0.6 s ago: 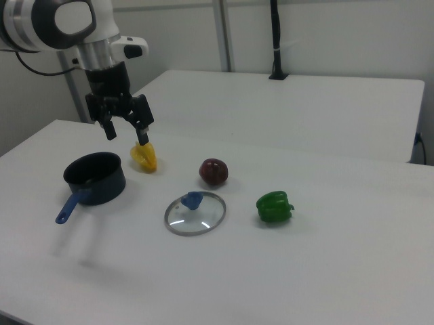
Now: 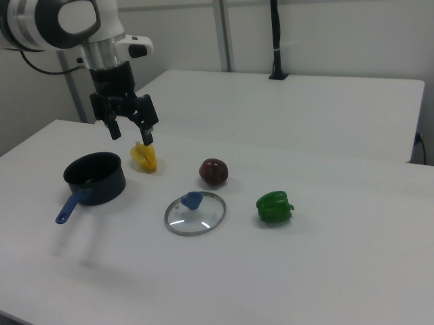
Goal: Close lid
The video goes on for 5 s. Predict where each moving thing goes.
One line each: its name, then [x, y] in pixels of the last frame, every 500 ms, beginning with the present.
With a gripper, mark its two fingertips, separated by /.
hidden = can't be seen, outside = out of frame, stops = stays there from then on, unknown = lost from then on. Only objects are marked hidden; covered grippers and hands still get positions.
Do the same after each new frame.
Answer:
glass lid with blue knob: [195, 213] [195, 213] [195, 213] [195, 213] [195, 213] [195, 213] [196, 213] [196, 212] [187, 199] [170, 171] [143, 166]
black robot gripper: [117, 139]/[148, 144] [135, 156]/[165, 163] [154, 173]/[182, 181] [169, 187]/[195, 196] [176, 192]/[198, 200] [184, 197]/[201, 205] [186, 199]/[202, 205] [185, 198]/[201, 205] [177, 184]/[192, 191] [159, 157]/[174, 163] [132, 152]/[147, 157]

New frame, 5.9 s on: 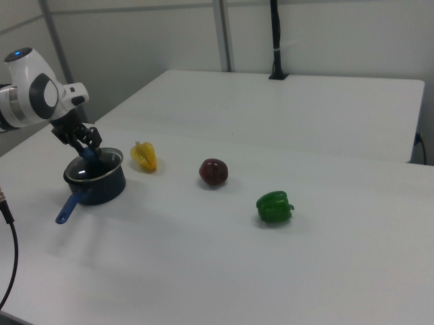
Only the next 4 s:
black robot gripper: [81, 151]/[96, 154] [81, 151]/[96, 154] [78, 151]/[92, 154] [75, 152]/[90, 154] [77, 152]/[92, 155] [78, 152]/[93, 155] [76, 153]/[97, 156] [99, 143]/[123, 146] [123, 133]/[150, 136]

